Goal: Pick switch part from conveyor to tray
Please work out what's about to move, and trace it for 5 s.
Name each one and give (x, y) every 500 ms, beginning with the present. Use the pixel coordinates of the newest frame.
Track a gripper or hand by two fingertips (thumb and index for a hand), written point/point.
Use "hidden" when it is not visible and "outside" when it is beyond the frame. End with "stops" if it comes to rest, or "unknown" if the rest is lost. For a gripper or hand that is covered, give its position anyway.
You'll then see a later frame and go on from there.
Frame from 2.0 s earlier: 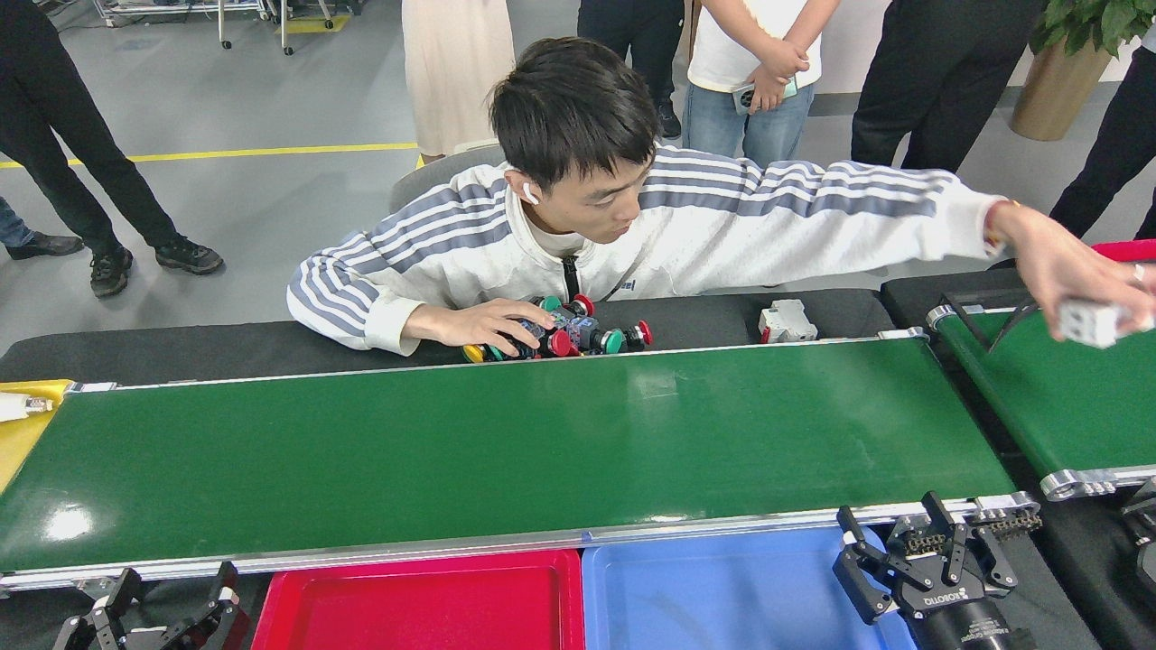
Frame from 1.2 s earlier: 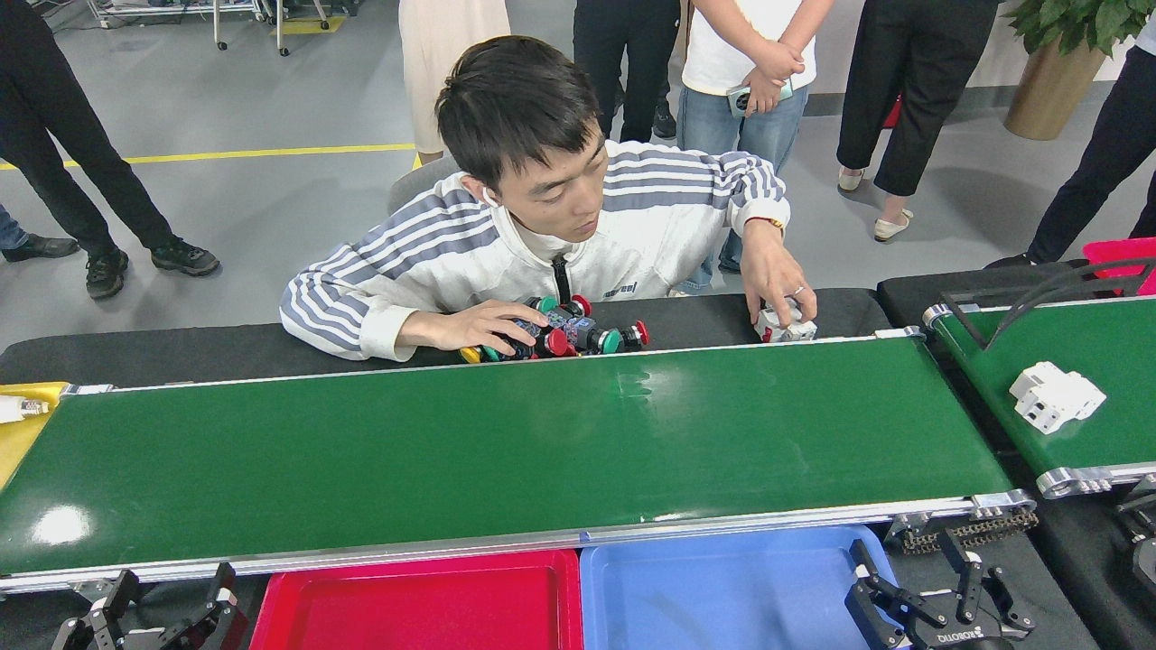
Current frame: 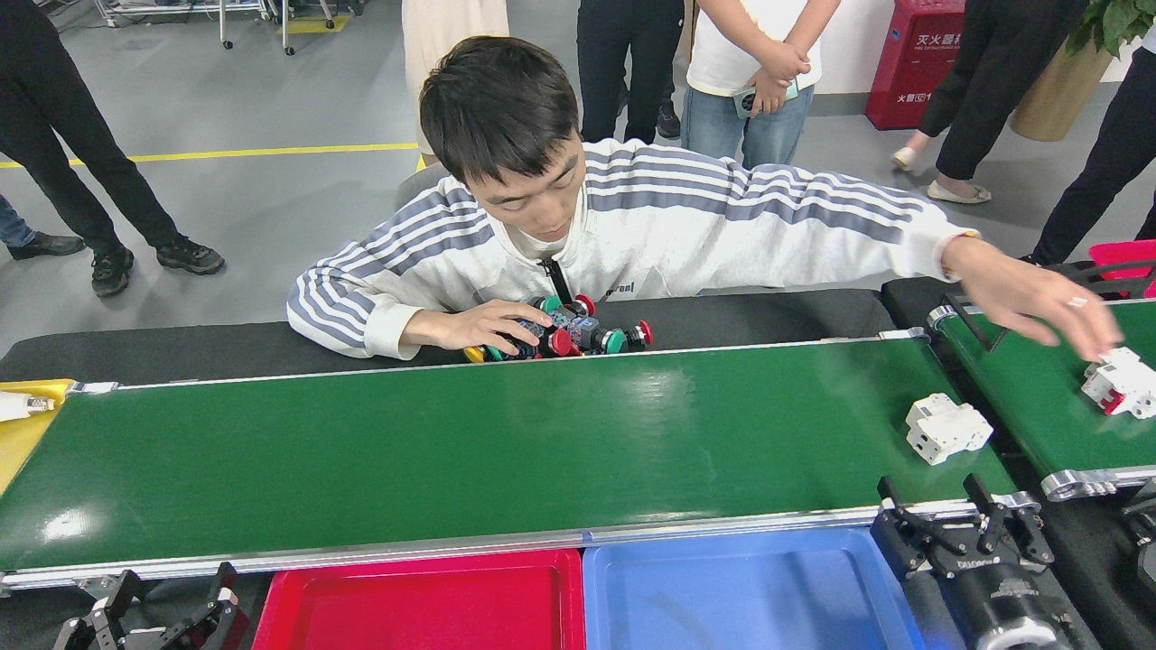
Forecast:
white circuit breaker: (946, 428) (917, 433) (881, 432) (839, 412) (792, 437) (773, 619) (782, 644) stops
white circuit breaker with red lever: (1122, 383) (1088, 391) (1035, 395) (976, 413) (944, 422) (904, 424) (876, 430) (840, 433) (812, 425) (854, 578) (853, 620)
red push-button switch 1: (582, 318) (582, 318) (655, 321) (786, 294) (1121, 379) (1073, 388) (1028, 397) (931, 411) (887, 408) (848, 414) (816, 415)
red push-button switch 2: (623, 336) (623, 336) (681, 332) (804, 309) (1117, 337) (1061, 341) (1041, 350) (1032, 371) (955, 370) (879, 367) (847, 369)
green push-button switch 1: (596, 336) (603, 334) (677, 337) (744, 296) hidden (1113, 381) (1071, 392) (1029, 404) (927, 422) (883, 425) (848, 426)
red push-button switch 3: (547, 341) (547, 341) (547, 341) (547, 341) (547, 341) (549, 341) (560, 341) (642, 336) (1113, 305) (1123, 394) (1080, 400)
red push-button switch 4: (571, 327) (571, 327) (587, 332) (587, 332) (587, 332) (587, 332) (587, 332) (647, 327) (1127, 315) (1150, 389) (1138, 403)
red push-button switch 5: hidden hidden hidden hidden hidden hidden (542, 343) (573, 343) (574, 343) stops
green push-button switch 3: (513, 347) (513, 347) (513, 347) (513, 347) (513, 347) (513, 347) (513, 347) (527, 340) (527, 339) (527, 339) (540, 339)
human hand on the left: (522, 311)/(553, 323) (522, 311)/(551, 323) (520, 311)/(549, 323) (521, 311)/(550, 323) (524, 311)/(553, 325) (519, 311)/(544, 328) (520, 312)/(531, 341) (525, 314)/(534, 345) (529, 316)/(540, 347) (525, 316)/(536, 349) (521, 317)/(530, 351)
human hand on the right: (1053, 341)/(1091, 358) (607, 307)/(602, 337) (659, 331)/(660, 350) (795, 317)/(824, 325) (1080, 336)/(1133, 344) (928, 283)/(960, 300) (548, 296)/(559, 325) (619, 330)/(648, 347) (1114, 332)/(1136, 312) (1036, 351)/(1064, 368) (563, 303)/(579, 324)
robot's right gripper: (969, 482)/(888, 485) (951, 462)/(875, 466) (927, 450)/(855, 455) (827, 414)/(814, 415) (780, 428)/(778, 429) (853, 551)/(783, 574) (921, 505)/(843, 503) (879, 445)/(807, 445) (804, 416)/(803, 416) (888, 567)/(808, 580) (915, 539)/(834, 546)

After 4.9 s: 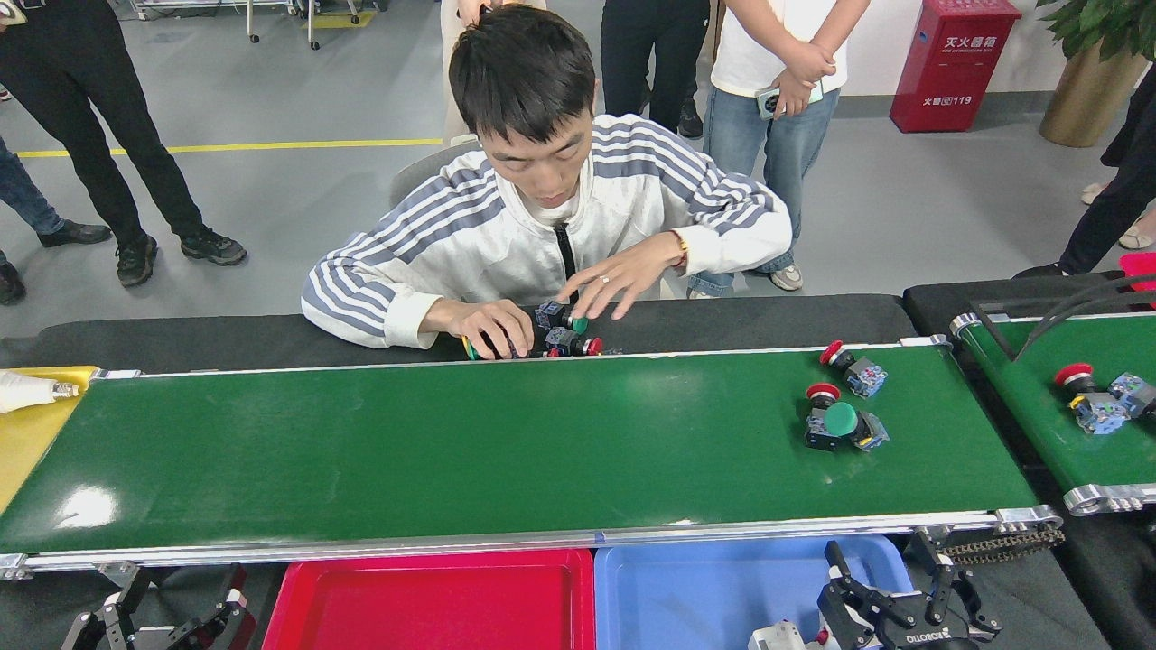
white circuit breaker with red lever: (853, 619) (855, 621) (863, 627) hidden (874, 628) (876, 627) (862, 624) (858, 623) (858, 621) (863, 618) (869, 622)
red push-button switch 1: (822, 415) (789, 415) (758, 416) (723, 399) (686, 399) (650, 401) (600, 401) (562, 401) (523, 401) (494, 406) (496, 446)
red push-button switch 2: (853, 368) (821, 372) (797, 376) (773, 377) (734, 377) (699, 379) (650, 378) (613, 379) (575, 379) (542, 379) (514, 379)
green push-button switch 1: (854, 426) (819, 428) (787, 430) (742, 432) (710, 457) (542, 574) (500, 611) (487, 622) stops
red push-button switch 3: (1089, 399) (1036, 404) (950, 439) (923, 446) (881, 446) (842, 447) (789, 443) (747, 442) (692, 441) (629, 438) (613, 454)
red push-button switch 4: (1145, 401) (1102, 410) (1041, 432) (981, 471) (937, 470) (896, 471) (842, 466) (800, 464) (742, 453) (668, 430) (645, 450)
green push-button switch 2: (560, 320) (582, 330) (632, 324) (1029, 278) (1144, 401) (1095, 415) (997, 426) (937, 439) (891, 444) (853, 445) (822, 450)
red push-button switch 5: (574, 343) (618, 341) (662, 334) (1014, 275) hidden (1120, 385) (1053, 386) (981, 389) (922, 388) (887, 389) (859, 392)
green push-button switch 3: (527, 339) (597, 338) (648, 338) (1014, 285) hidden hidden (1098, 403) (1060, 403) (967, 414) (905, 422) (877, 427)
green push-button switch 4: (499, 343) (493, 343) (507, 343) (524, 341) (524, 341) (514, 341) (467, 338) (452, 338) (452, 338) (621, 342) (1125, 383)
red push-button switch 6: hidden (531, 347) (544, 347) (560, 347) (560, 347) (556, 346) (532, 342) (522, 337) (515, 331) (644, 345) (1145, 393)
yellow push-button switch: (489, 348) (490, 348) (501, 343) (517, 341) (517, 341) (520, 341) hidden hidden hidden hidden (466, 337)
human hand on the left: (522, 316)/(531, 350) (517, 320)/(528, 352) (532, 316)/(543, 348) (547, 312)/(562, 345) (547, 312)/(562, 345) (536, 311)/(547, 342) (485, 317)/(483, 351) (469, 321)/(466, 355) (450, 303)/(461, 344) (467, 305)/(476, 341) (487, 326)/(483, 349)
human hand on the right: (562, 296)/(576, 318) (568, 336)/(594, 352) (621, 344)/(658, 349) (976, 302)/(1043, 293) (1132, 411)/(1141, 385) (691, 281)/(706, 300) (527, 256)/(527, 288) outside (504, 316)/(508, 347) (614, 343)/(642, 356) (1080, 394)/(1108, 371)
robot's left gripper: (150, 571)/(238, 569) (150, 570)/(238, 569) (152, 567)/(240, 565) (156, 559)/(243, 558) (156, 559)/(244, 558) (171, 543)/(256, 545) (338, 468)/(413, 495) (508, 426)/(575, 451) (486, 408)/(551, 426) (491, 412)/(499, 413) (488, 457)/(496, 462)
robot's right gripper: (915, 540)/(834, 548) (888, 461)/(812, 469) (826, 424)/(757, 439) (729, 420)/(727, 420) (696, 436)/(695, 436) (544, 535)/(487, 599) (819, 522)/(746, 533) (901, 488)/(825, 497) (776, 466)/(712, 491) (645, 421)/(629, 427) (629, 436)/(628, 437)

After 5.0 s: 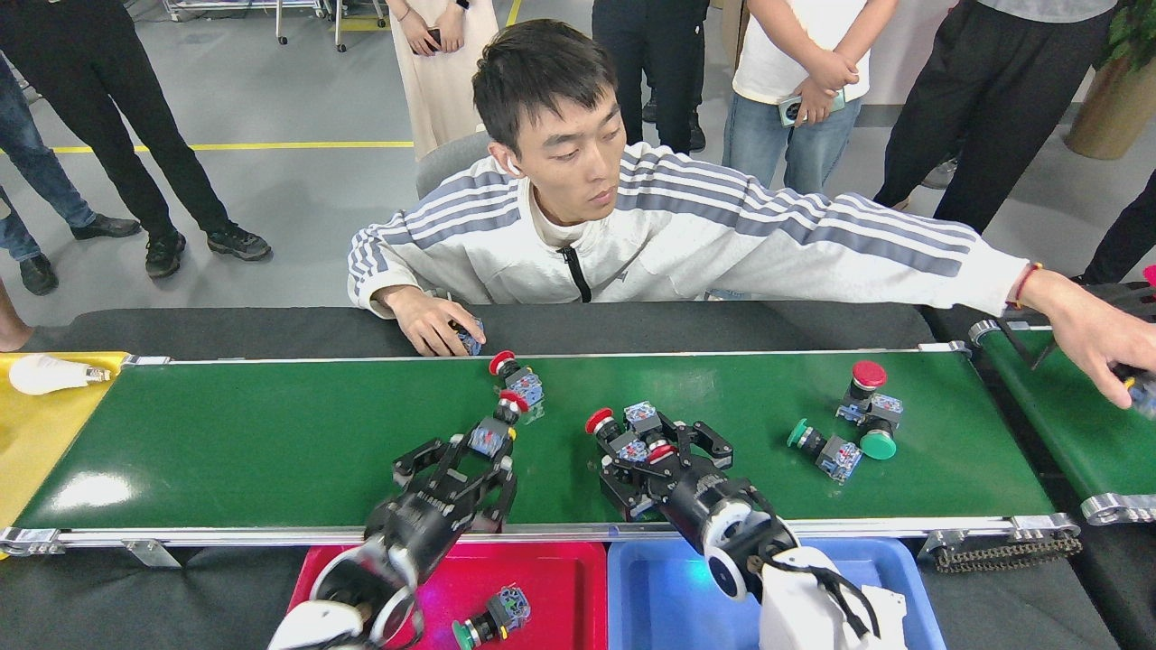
white circuit breaker with red lever: (869, 621) (873, 626) (861, 623) (847, 616) (844, 611) (833, 603) (837, 607) (852, 615) stops
red push-button switch 1: (495, 428) (508, 606) (490, 645) (477, 645) (472, 643) (462, 644) (464, 645) (472, 646) (465, 644) stops
red push-button switch 2: (517, 379) (488, 379) (438, 384) (388, 390) (347, 393) (290, 402) (323, 407) (409, 564) (439, 619) stops
green push-button switch 1: (491, 617) (475, 623) (454, 621) (443, 621) (438, 620) (426, 622) (431, 622) stops
red push-button switch 3: (618, 441) (569, 578) (553, 612) (546, 614) (541, 612) (529, 612) (534, 612) (548, 612) stops
red push-button switch 4: (652, 433) (581, 604) hidden hidden hidden hidden hidden hidden hidden hidden hidden
green push-button switch 2: (825, 450) (793, 454) (739, 452) (687, 450) (642, 450) (587, 450) (558, 469) (515, 585) (503, 617) stops
red push-button switch 5: (862, 392) (832, 396) (779, 393) (726, 390) (677, 388) (611, 384) (575, 383) (559, 383) (520, 385) (480, 386) (440, 388)
green push-button switch 3: (880, 426) (850, 431) (797, 428) (744, 425) (695, 420) (628, 412) (592, 411) (574, 414) (535, 418) (495, 420) (454, 422)
green push-button switch 4: (1129, 379) (1090, 418) (982, 442) (907, 444) (862, 441) (805, 437) (770, 442) (753, 451) (714, 454) (672, 456) (628, 457)
red push-button switch 6: (1145, 392) (1139, 407) (1075, 399) (957, 420) (896, 426) (841, 419) (808, 424) (792, 434) (754, 438) (713, 440) (671, 441)
yellow push-button switch: (455, 338) (565, 330) (828, 302) hidden (1064, 370) (1013, 362) (965, 380) (960, 399) (926, 403) (887, 404) (846, 404)
green push-button switch 5: (452, 341) (578, 337) (830, 290) (1092, 355) (1134, 385) (1071, 377) (1002, 397) (949, 450) (901, 464) (859, 464) (814, 464)
human hand on the left: (479, 327)/(473, 354) (557, 321)/(573, 305) (549, 317)/(568, 300) (536, 338)/(555, 316) (534, 347)/(552, 325) (516, 340)/(534, 323) (497, 306)/(519, 291) (489, 303)/(514, 298) (441, 301)/(442, 309) (406, 302)/(394, 314) (399, 304)/(387, 316)
human hand on the right: (1124, 404)/(1154, 376) (685, 305)/(691, 331) (808, 294)/(838, 308) (1060, 329)/(1096, 344) (1098, 329)/(1134, 346) (780, 305)/(805, 302) (616, 302)/(636, 303) (608, 301)/(626, 307) (613, 277)/(639, 286) (615, 282)/(643, 289) (613, 296)/(638, 300)
robot's left gripper: (495, 435)/(501, 438) (456, 615)/outside (262, 557)/(344, 562) (322, 417)/(394, 424) (320, 400)/(389, 399) (279, 403)/(329, 396) (287, 406)/(294, 405) (408, 551)/(454, 596) (321, 556)/(393, 593) (356, 485)/(426, 518) (368, 428)/(432, 448)
robot's right gripper: (628, 430)/(627, 431) (568, 546)/(516, 612) (725, 509)/(661, 542) (909, 521)/(830, 523) (718, 440)/(652, 466) (586, 427)/(573, 434) (549, 440)/(548, 441) (522, 551)/(466, 624) (746, 519)/(674, 545) (809, 496)/(733, 511) (702, 461)/(634, 485)

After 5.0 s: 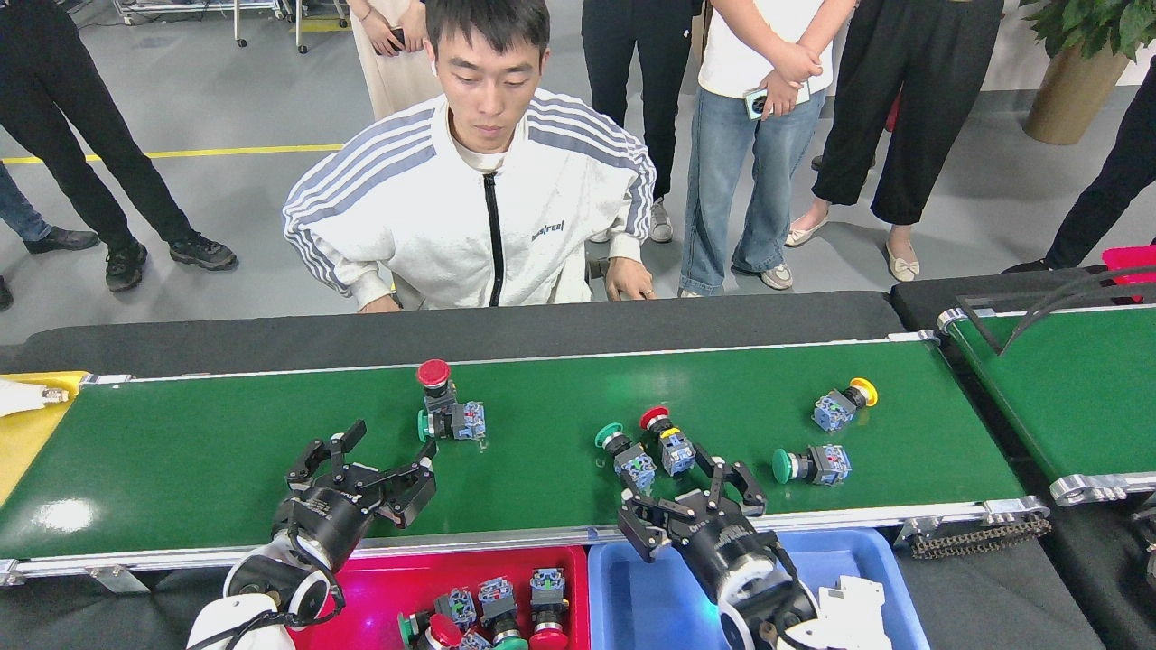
white circuit breaker: hidden hidden (771, 637) (768, 636) (766, 637) (767, 639) (762, 638) (728, 629) (699, 620) (708, 622) (767, 640)
white circuit breaker with red lever: (851, 616) (850, 616) (837, 609) (833, 607) (833, 608) (834, 611) (829, 608) (789, 587) (754, 570) (765, 573) (834, 608)
red push-button switch 1: (461, 643) (460, 643) (450, 643) (439, 645) (439, 646) (442, 646) (436, 646) hidden hidden hidden (452, 646)
red push-button switch 2: (444, 625) (444, 625) (434, 625) (430, 625) (430, 625) (433, 625) (428, 625) (394, 637) (363, 648) (372, 645) (432, 625)
green push-button switch 1: (437, 621) (437, 618) (427, 621) (421, 623) (421, 625) (421, 627) (414, 629) hidden hidden hidden (430, 627)
red push-button switch 3: (549, 610) (549, 610) (542, 610) (537, 607) (536, 610) (538, 612) (532, 612) (496, 619) (464, 624) (474, 623) (538, 612)
green push-button switch 2: (502, 617) (502, 614) (492, 616) (486, 616) (481, 616) (480, 617) (475, 619) (441, 627) (410, 635) (420, 633) (487, 618)
red push-button switch 5: (437, 388) (402, 390) (355, 395) (340, 392) (307, 402) (272, 405) (226, 413) (118, 453) (25, 489) (73, 456) (312, 529)
green push-button switch 3: (452, 422) (418, 424) (372, 426) (352, 426) (391, 561) (349, 617) (324, 641) hidden hidden hidden (343, 636)
green push-button switch 4: (625, 457) (592, 446) (515, 535) (470, 615) (499, 622) (500, 624) (495, 625) (460, 633) (427, 642) (438, 640) (502, 625)
red push-button switch 6: (668, 441) (616, 433) (544, 509) (492, 599) (481, 605) (483, 605) (478, 607) (443, 619) (410, 631) (422, 627) (484, 605)
yellow push-button switch: (844, 404) (808, 406) (757, 404) (714, 404) (678, 411) (644, 414) (600, 417) (513, 428) (433, 442) (404, 449) (447, 431)
green push-button switch 5: (811, 464) (772, 466) (717, 466) (672, 468) (634, 474) (595, 479) (549, 482) (461, 499) (378, 520) (343, 528) (379, 498)
human hand on the right: (612, 296)/(638, 300) (603, 300)/(625, 305) outside outside (536, 300)/(527, 307) (535, 296)/(538, 306) (526, 295)/(534, 306) (472, 304)/(482, 313) (422, 315)/(433, 322) (433, 311)/(443, 320) (524, 297)/(534, 307)
robot's left gripper: (368, 427)/(432, 447) (373, 414)/(438, 429) (349, 415)/(413, 424) (351, 414)/(382, 415) (388, 517)/(437, 547) (324, 563)/(390, 604) (196, 528)/(277, 531) (77, 484)/(163, 467) (11, 499)/(67, 477) (51, 466)/(60, 462) (304, 505)/(360, 535)
robot's right gripper: (697, 455)/(630, 480) (602, 436)/(600, 437) (569, 487)/(514, 532) (529, 522)/(470, 590) (884, 538)/(807, 546) (896, 542)/(818, 551) (896, 541)/(819, 552) (865, 530)/(793, 552) (838, 520)/(770, 551) (826, 524)/(761, 558) (913, 517)/(841, 537)

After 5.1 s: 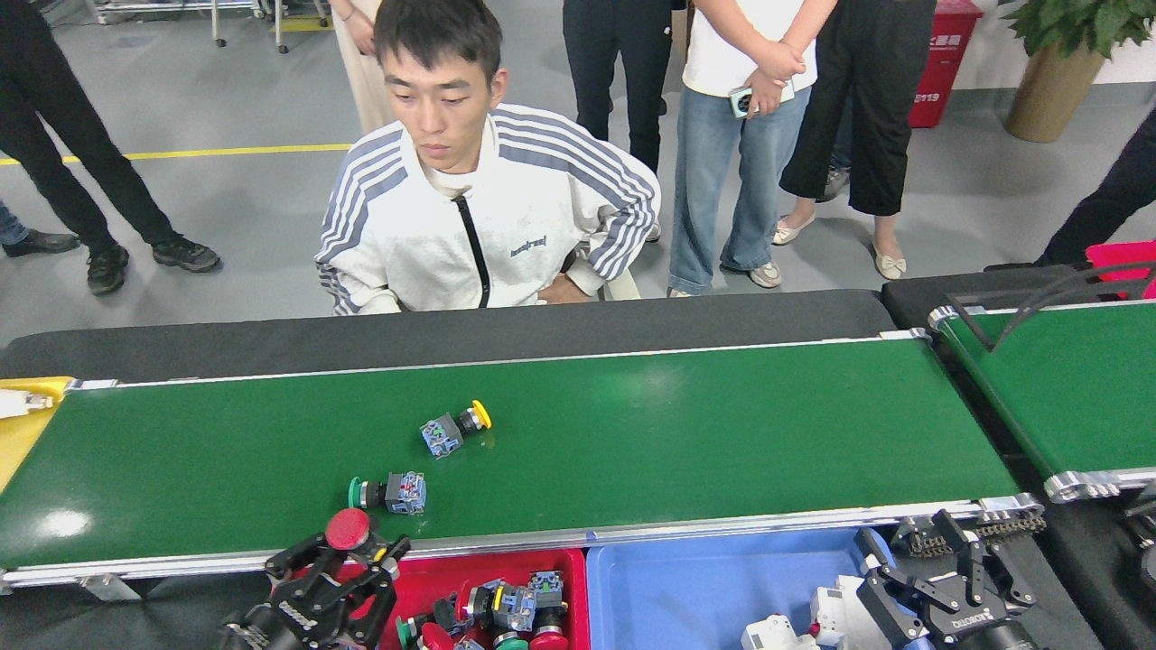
white circuit breaker: (777, 643) (789, 647) (781, 648) (775, 645) (778, 646) (782, 648) (784, 648) (772, 643) (743, 632) (744, 632) (778, 646)
white circuit breaker with red lever: (845, 614) (862, 623) (853, 619) (849, 616) (852, 617) (858, 621) (858, 621) (841, 613) (808, 596) (807, 596) (851, 617)
red push-button switch 2: (443, 621) (456, 617) (448, 618) (441, 621) (444, 621) (450, 618) (453, 617) (438, 624) (408, 633) (408, 634) (448, 619)
green push-button switch 1: (430, 627) (443, 624) (435, 625) (428, 628) (431, 628) (437, 627) (440, 627) (425, 632) (397, 642) (397, 643) (435, 630)
red push-button switch 3: (549, 610) (561, 610) (553, 611) (546, 612) (551, 612) (554, 612) (558, 612) (541, 614) (512, 617) (513, 617) (553, 612)
green push-button switch 2: (499, 616) (512, 613) (504, 614) (497, 616) (500, 616) (506, 614) (509, 614) (492, 617) (462, 624) (462, 625) (504, 616)
red push-button switch 5: (352, 543) (355, 576) (341, 592) (331, 598) (336, 594) (340, 592) (341, 591) (324, 601) (292, 620) (293, 621) (334, 594)
green push-button switch 3: (343, 636) (354, 634) (343, 638) (332, 641) (337, 639) (343, 637) (333, 641) (315, 646) hidden hidden (327, 643)
green push-button switch 4: (513, 623) (526, 620) (519, 621) (511, 623) (515, 623) (520, 623) (522, 623) (507, 625) (474, 632) (475, 632) (517, 623)
red push-button switch 6: (495, 601) (510, 598) (499, 600) (491, 603) (496, 601) (500, 599) (504, 599) (487, 605) (456, 612) (457, 612) (498, 601)
yellow push-button switch: (455, 428) (439, 425) (387, 431) (336, 435) (300, 437) (270, 435) (234, 437) (168, 452) (70, 485) (95, 470) (353, 539)
green push-button switch 5: (387, 493) (366, 488) (310, 496) (255, 502) (262, 490) (363, 592) (388, 601) (373, 610) (342, 624) (343, 625) (385, 603)
human hand on the right: (540, 294)/(549, 305) (562, 293)/(571, 304) (552, 293)/(561, 304) (542, 294)/(551, 305) (547, 294)/(556, 305) (554, 293)/(563, 303) (556, 292)/(565, 303) (536, 294)/(545, 305) (493, 300)/(502, 309) (491, 300)/(500, 309) (547, 294)/(556, 305)
robot's left gripper: (340, 518)/(400, 557) (315, 504)/(383, 533) (251, 521)/(328, 536) (223, 505)/(300, 509) (253, 485)/(273, 485) (335, 571)/(399, 615) (202, 537)/(285, 543) (121, 474)/(203, 468) (31, 495)/(117, 475) (87, 458)/(115, 452) (333, 520)/(398, 562)
robot's right gripper: (931, 517)/(858, 534) (959, 552)/(884, 566) (957, 573)/(882, 591) (982, 569)/(900, 576) (987, 566)/(904, 571) (984, 565)/(902, 571) (979, 564)/(897, 571) (970, 556)/(890, 565) (920, 529)/(845, 545) (914, 525)/(840, 543) (939, 525)/(862, 539)

